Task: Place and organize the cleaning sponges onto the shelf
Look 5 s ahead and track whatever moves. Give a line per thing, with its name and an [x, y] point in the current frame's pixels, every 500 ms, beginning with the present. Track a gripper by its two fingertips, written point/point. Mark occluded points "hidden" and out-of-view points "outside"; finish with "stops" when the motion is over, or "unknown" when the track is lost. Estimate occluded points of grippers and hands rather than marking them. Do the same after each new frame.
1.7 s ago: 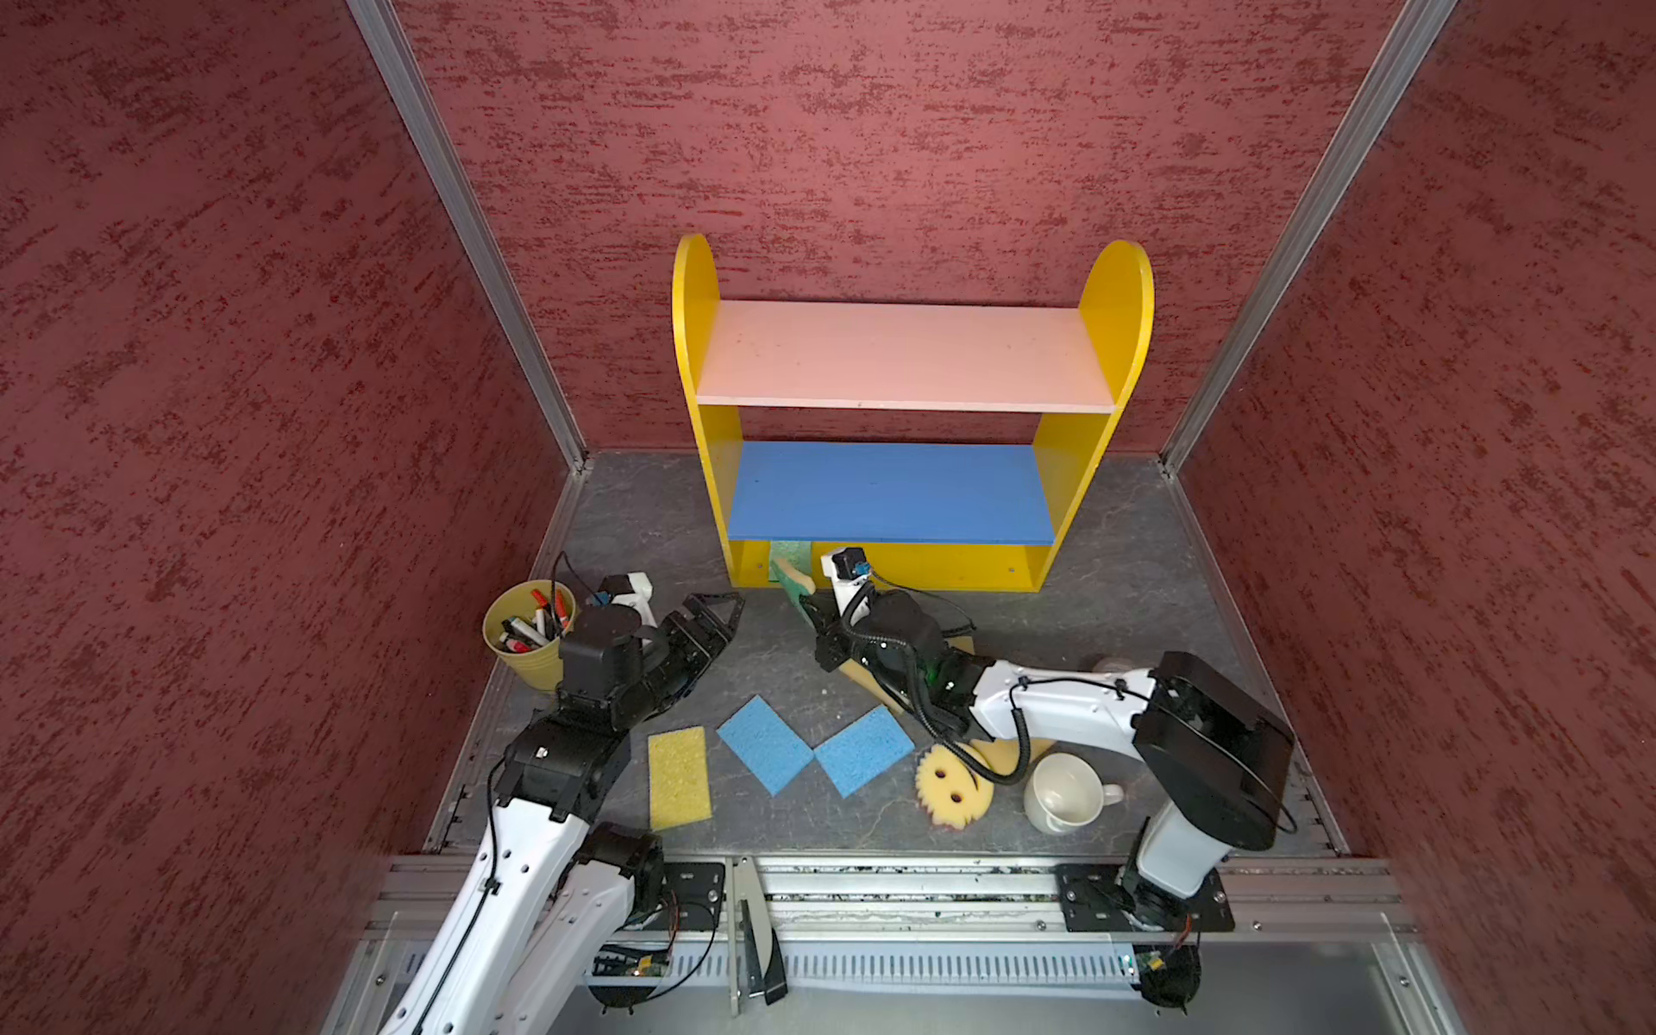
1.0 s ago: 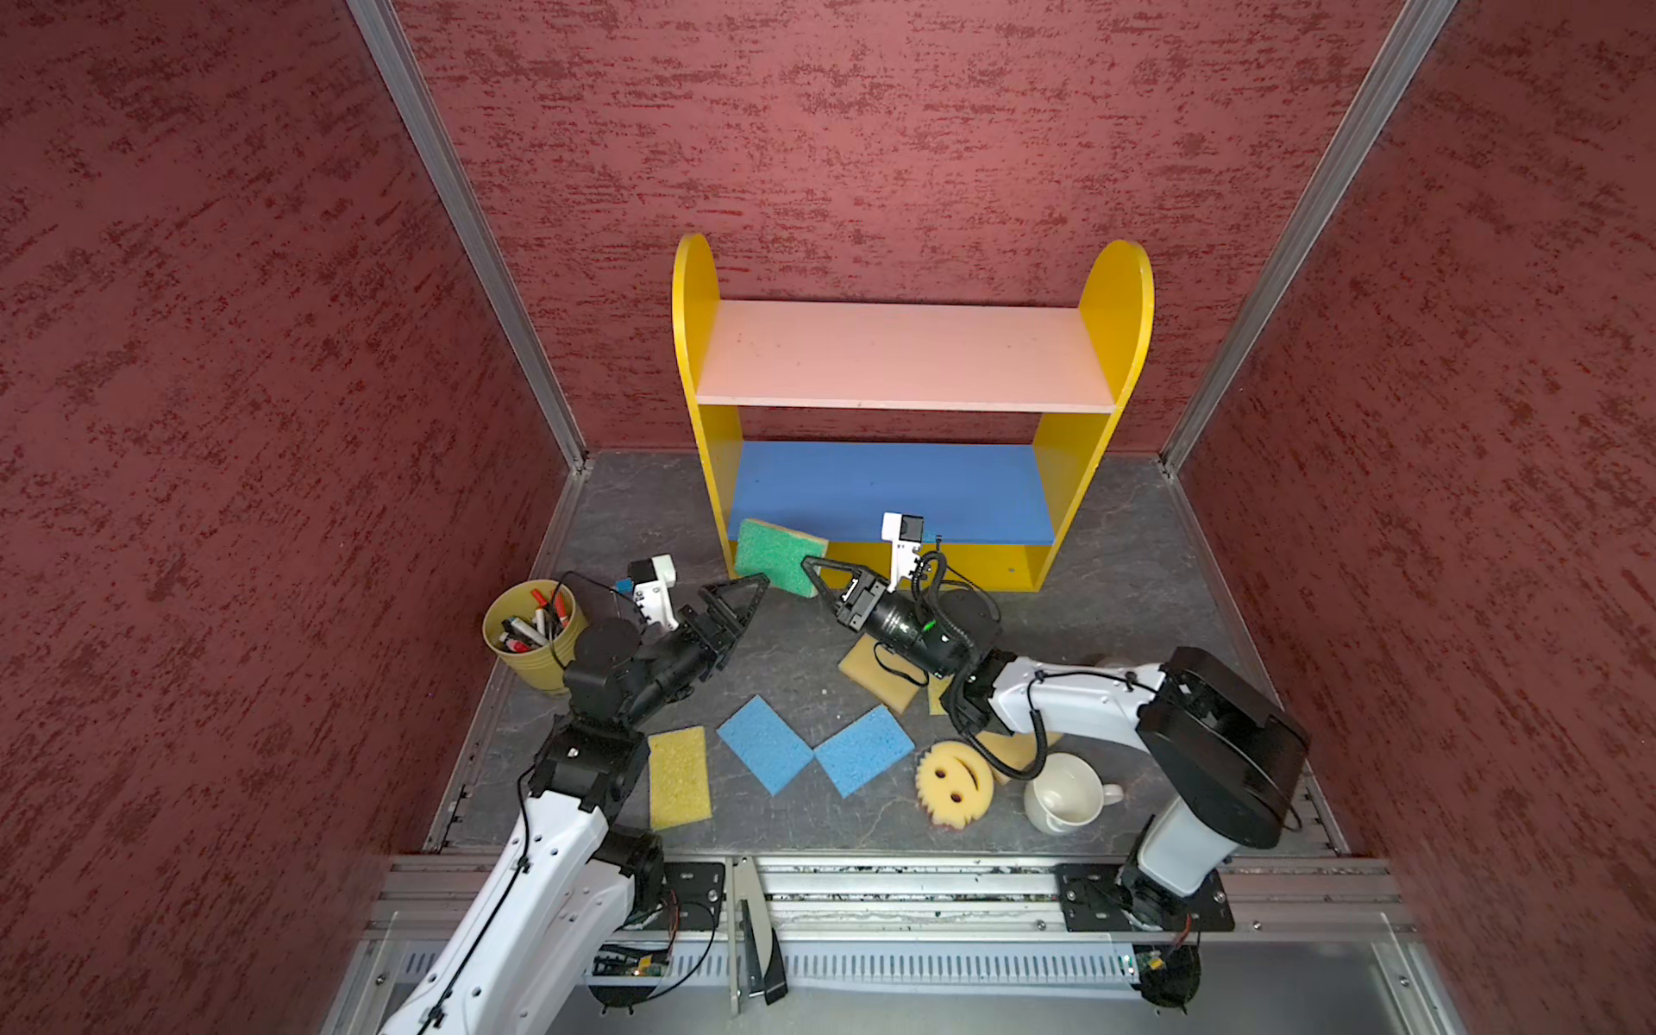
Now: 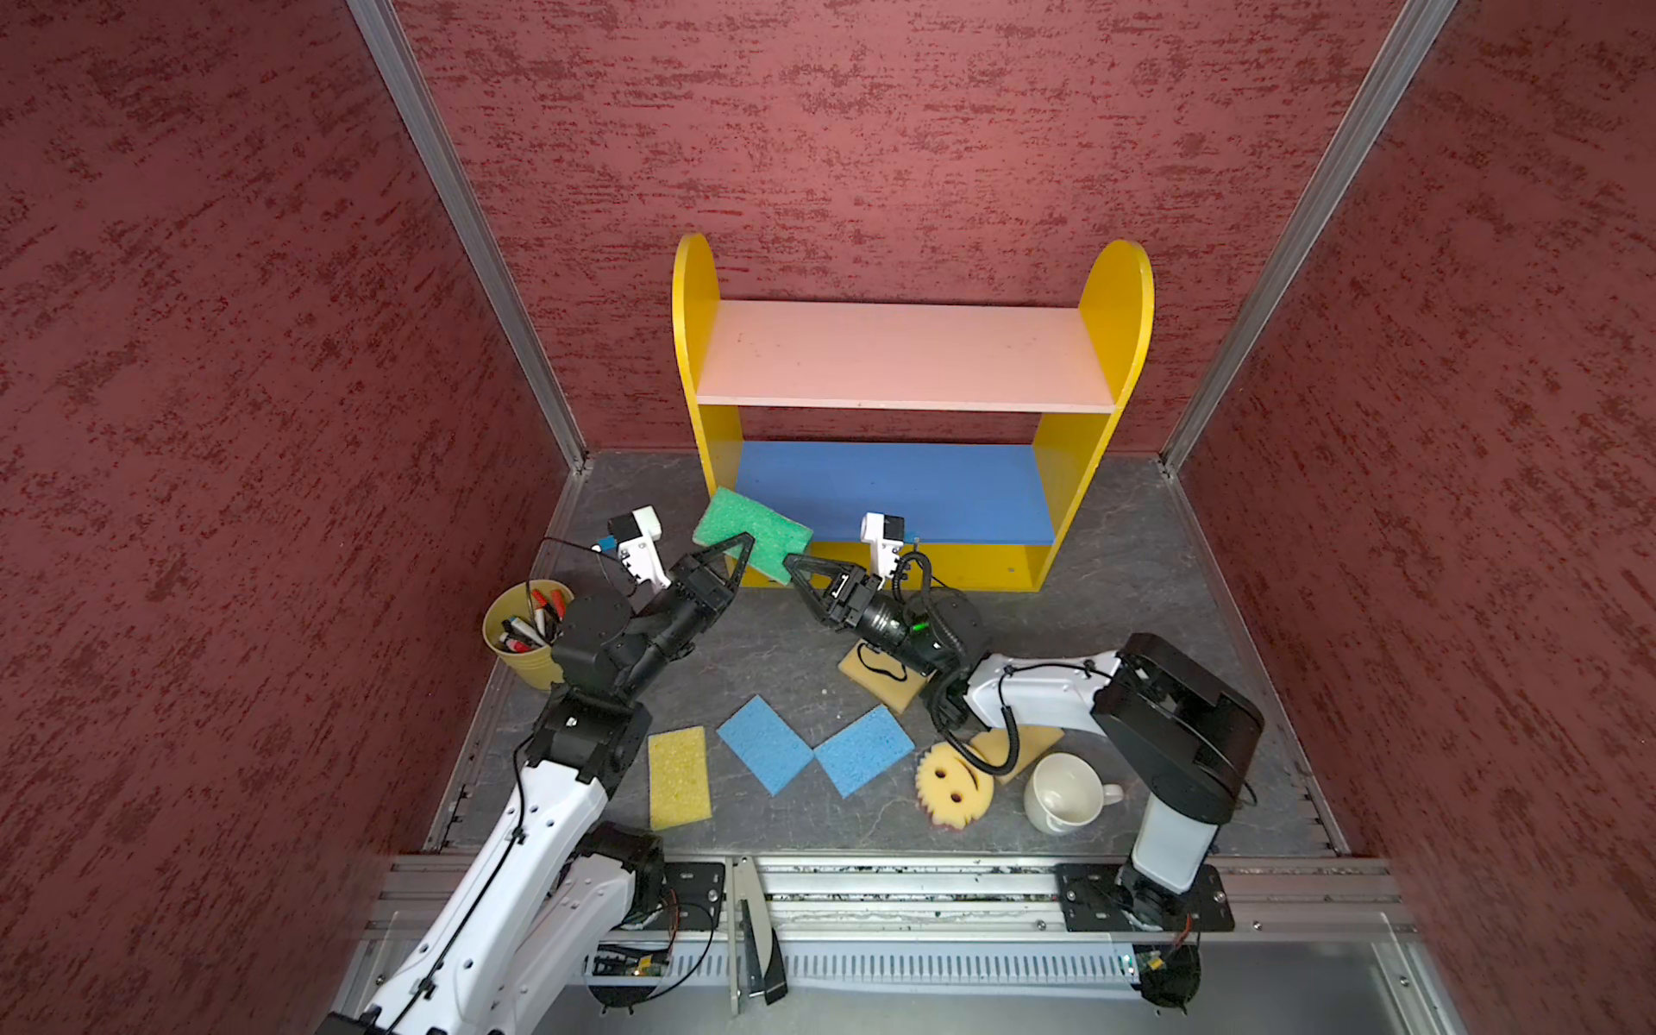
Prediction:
green sponge: [753, 536] [768, 541] [772, 552] [771, 559] [774, 559] [774, 559] [786, 571] [824, 598] [860, 597] [865, 581] [855, 563]
robot's left gripper: [749, 540]/[751, 538] [768, 542]/[769, 541] [768, 558]/[770, 557] [765, 561]/[766, 560] [768, 563]/[769, 562] [768, 561]/[770, 560] [765, 567]/[775, 556] [699, 587]/[732, 562] [679, 601]/[718, 573] stops
robot's right gripper: [786, 560]/[783, 565] [785, 582]/[794, 583] [794, 616]/[814, 608] [814, 606]/[828, 599] [827, 590]/[832, 582] [810, 567]/[811, 566] [815, 574]/[815, 574] [861, 612]/[861, 612] [883, 612]/[883, 612] [882, 593]/[882, 593] [874, 571]/[874, 571]

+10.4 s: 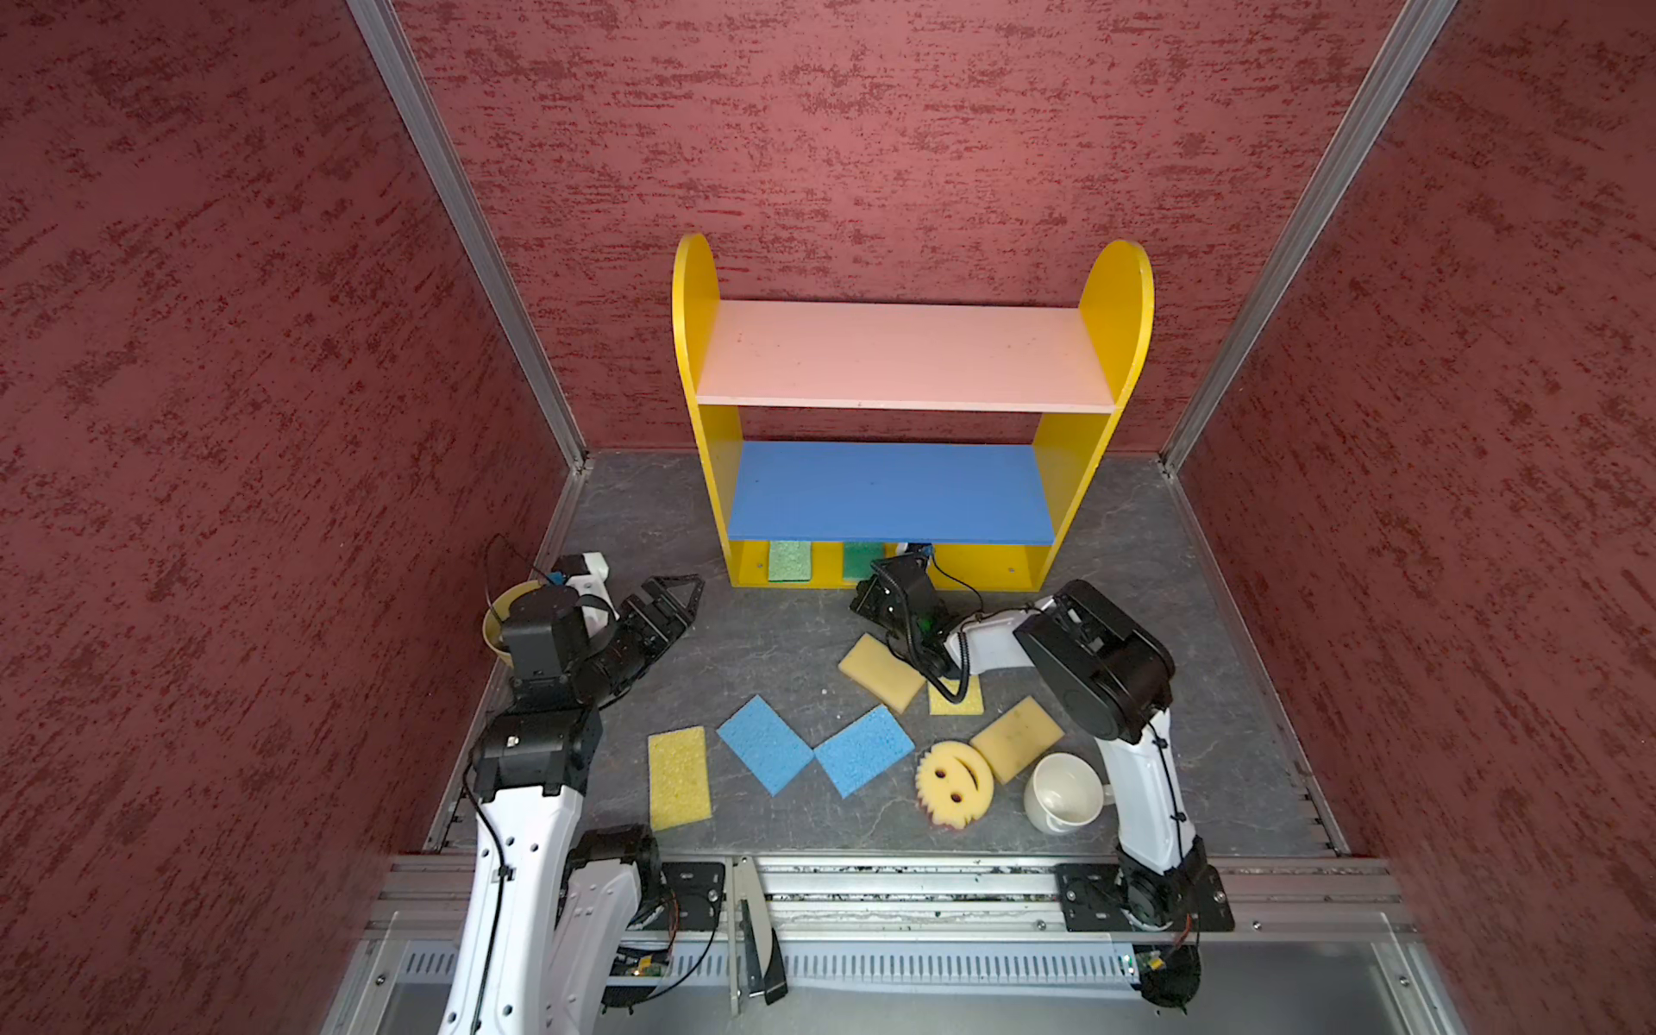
blue sponge: [862, 750] [862, 750] [862, 750] [862, 750] [862, 750] [860, 750] [847, 739] [831, 699] [833, 676] [835, 653] [846, 635]
robot's left gripper: [667, 617]/[700, 581] [664, 617]/[696, 580] [680, 626]/[707, 592] [692, 652]/[722, 614] [724, 666]/[760, 632] [744, 665]/[780, 633] [753, 657]/[788, 626] [774, 653]/[810, 630] [828, 664]/[847, 655] [849, 643]/[851, 642] [833, 608]/[835, 607]
robot's right gripper: [862, 584]/[862, 584] [899, 593]/[899, 593] [951, 655]/[977, 662] [930, 667]/[957, 667] [874, 738]/[900, 728] [877, 731]/[894, 724] [871, 713]/[871, 713] [858, 662]/[858, 662] [854, 639]/[854, 639] [849, 641]/[868, 632] [829, 670]/[840, 666]

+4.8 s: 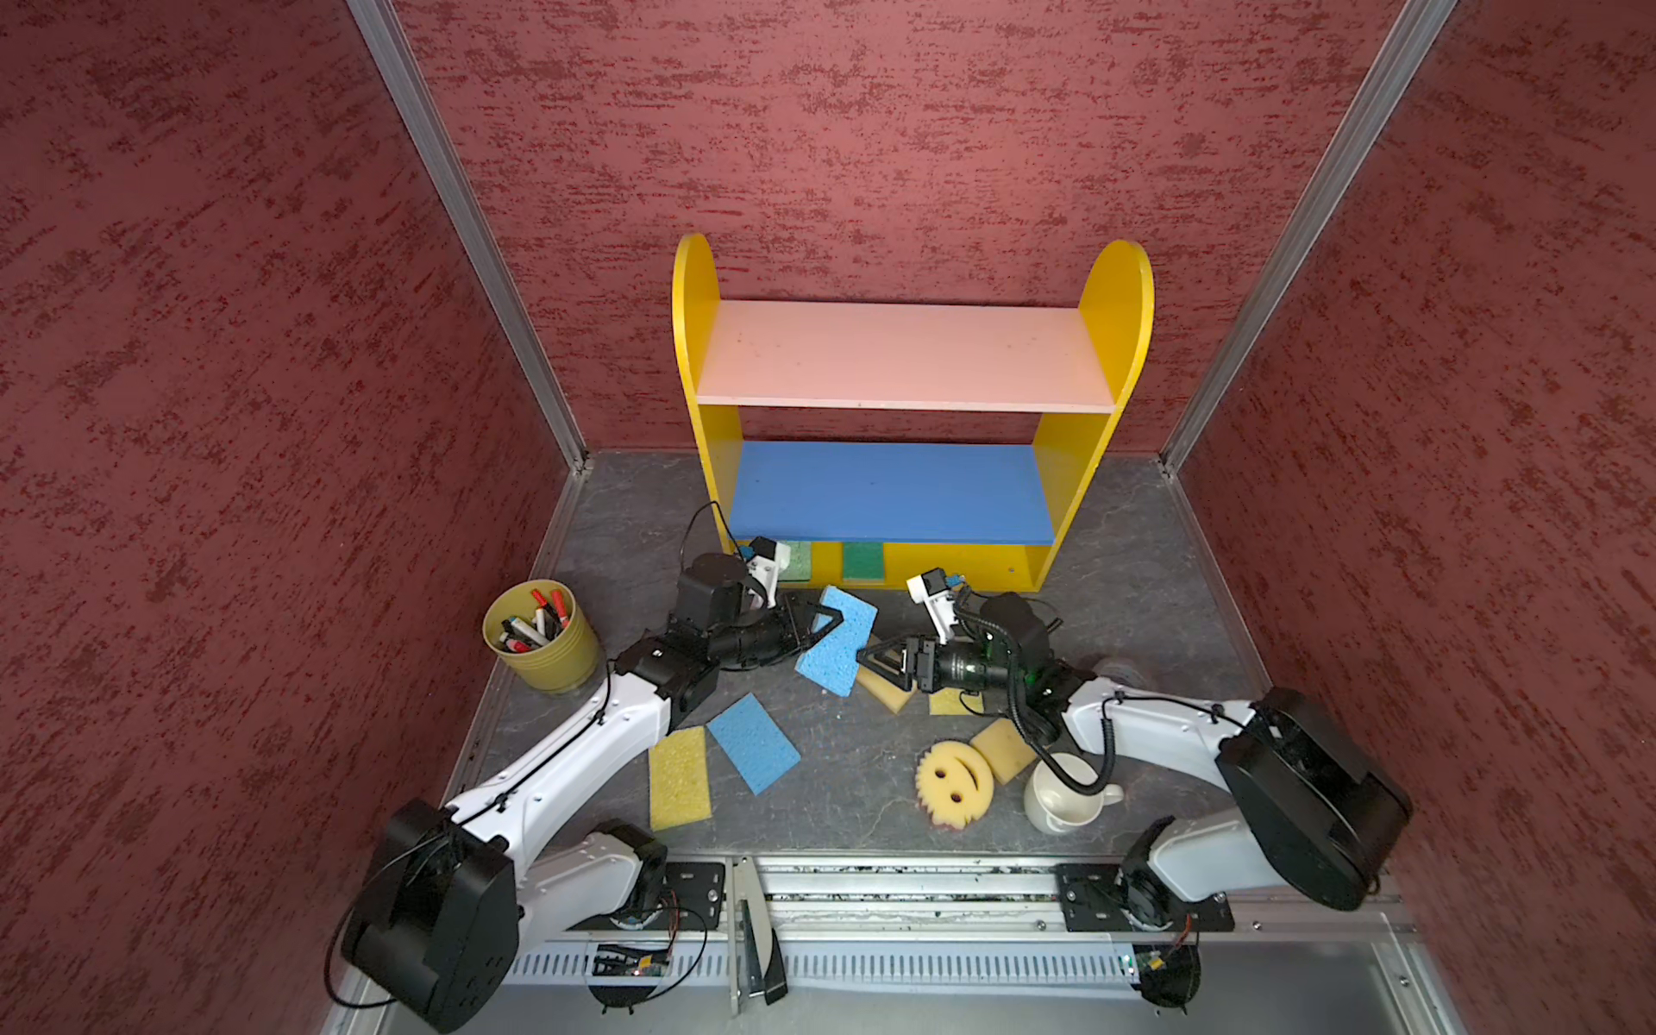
blue sponge: [836, 639] [861, 629] [886, 618] [911, 608] [931, 616] [932, 596] [937, 590] stops
robot's left gripper: [841, 619]/[842, 618] [818, 617]/[819, 616] [805, 612]/[817, 603] [737, 608]/[774, 589] stops
robot's right gripper: [855, 659]/[870, 656] [815, 673]/[819, 672] [823, 659]/[823, 659] [908, 635]/[908, 635] [929, 646]/[929, 646] [934, 619]/[934, 619] [936, 607]/[946, 607] [942, 595]/[971, 595] [962, 614]/[962, 614] [950, 638]/[950, 638] [943, 620]/[943, 620]

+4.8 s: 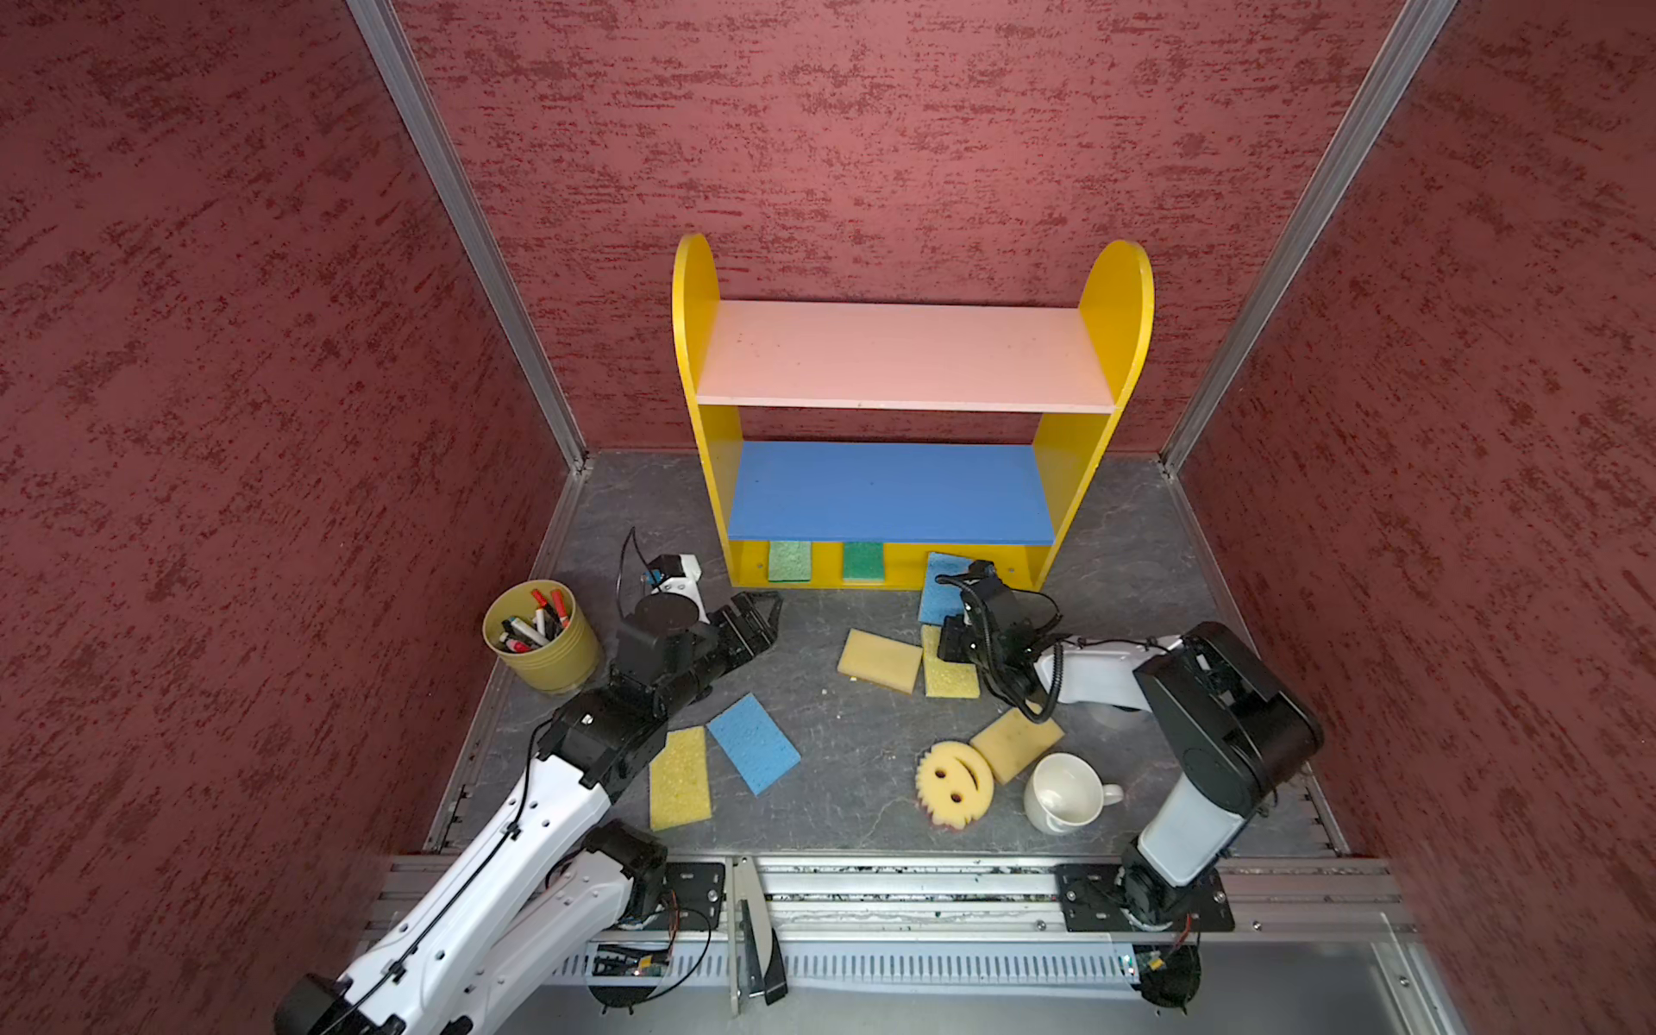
blue sponge: [944, 590] [943, 587] [942, 584] [942, 579] [942, 574] [942, 561] stops
robot's right gripper: [947, 629]/[947, 629] [943, 620]/[943, 620] [955, 636]/[955, 636] [938, 622]/[938, 622] [945, 611]/[945, 611] [946, 593]/[946, 593] [942, 588]/[942, 588] [944, 587]/[944, 587] [944, 586]/[944, 586] [960, 579]/[960, 579] [955, 597]/[955, 597]

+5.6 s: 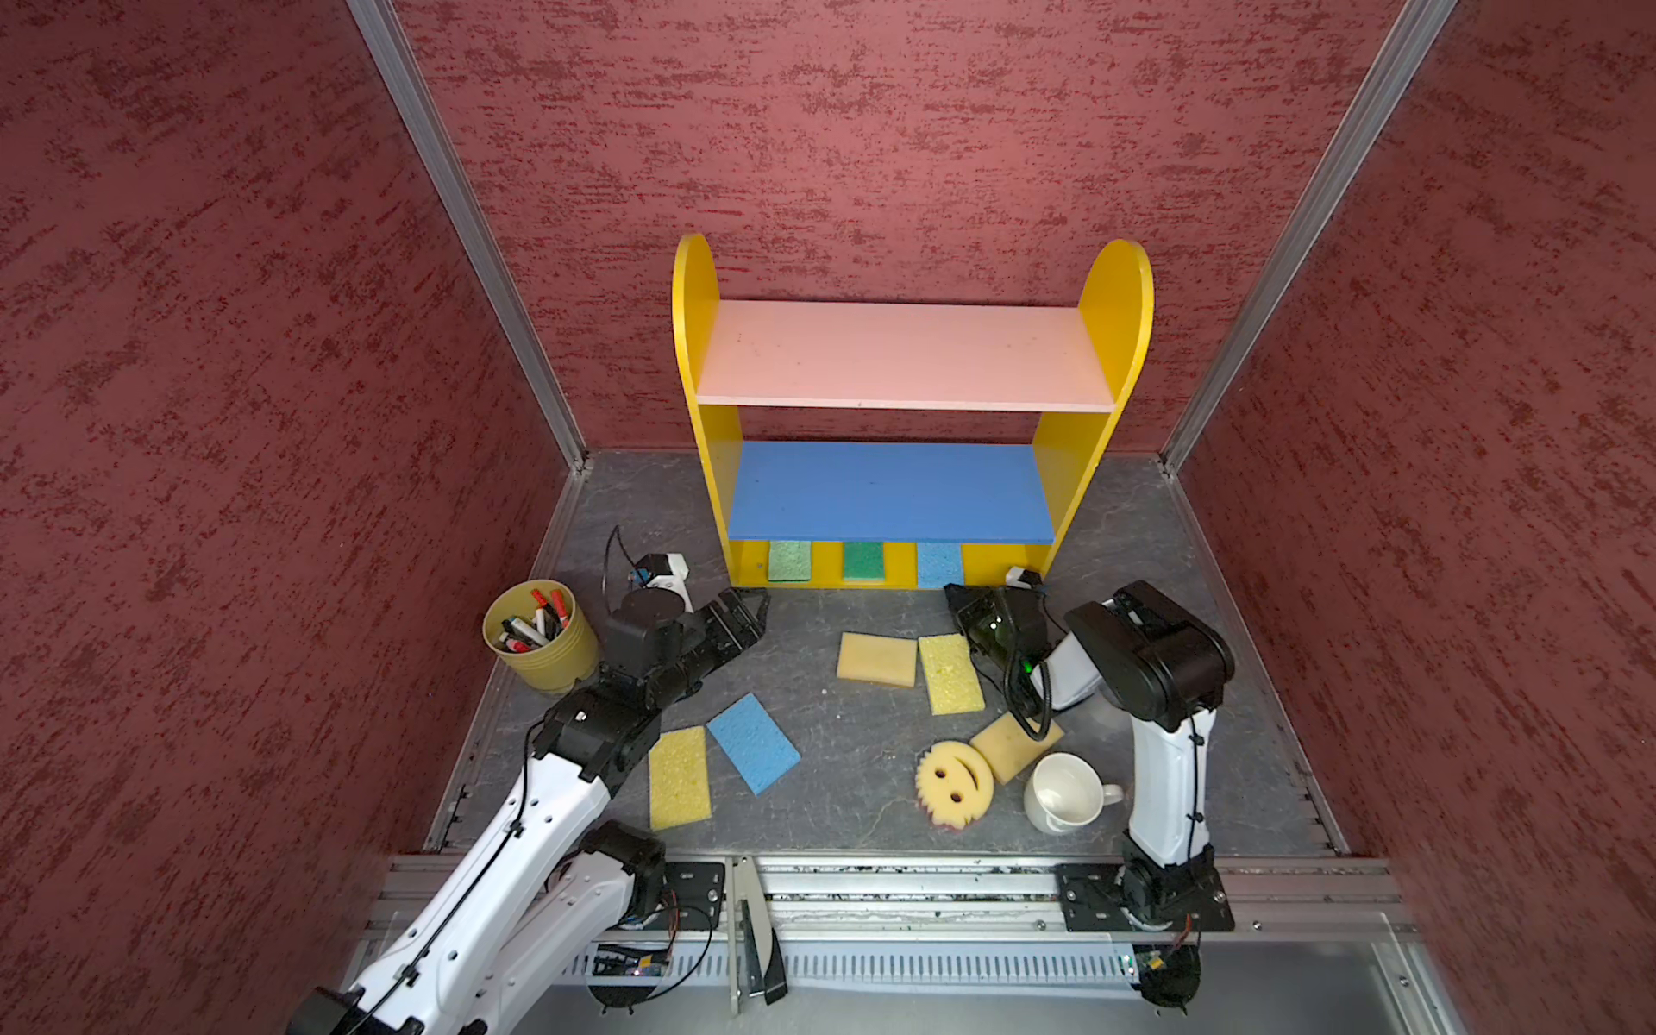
yellow sponge: [950, 673] [950, 673] [950, 673] [950, 673] [950, 673] [942, 668] [934, 662] [929, 621] [879, 606] [825, 593] [806, 582]
robot's left gripper: [729, 620]/[767, 594] [729, 620]/[766, 594] [729, 622]/[766, 596] [723, 639]/[764, 610] [721, 633]/[770, 602] [728, 634]/[776, 604] [738, 631]/[784, 599] [770, 634]/[811, 608] [811, 624]/[845, 607] [827, 609]/[831, 607] [809, 596]/[812, 594]
robot's right gripper: [948, 588]/[948, 588] [946, 582]/[946, 582] [956, 600]/[956, 600] [967, 613]/[973, 617] [965, 659]/[990, 666] [941, 671]/[965, 676] [951, 669]/[955, 670] [949, 630]/[949, 630] [881, 595]/[881, 595] [848, 600]/[848, 600] [825, 601]/[835, 605]

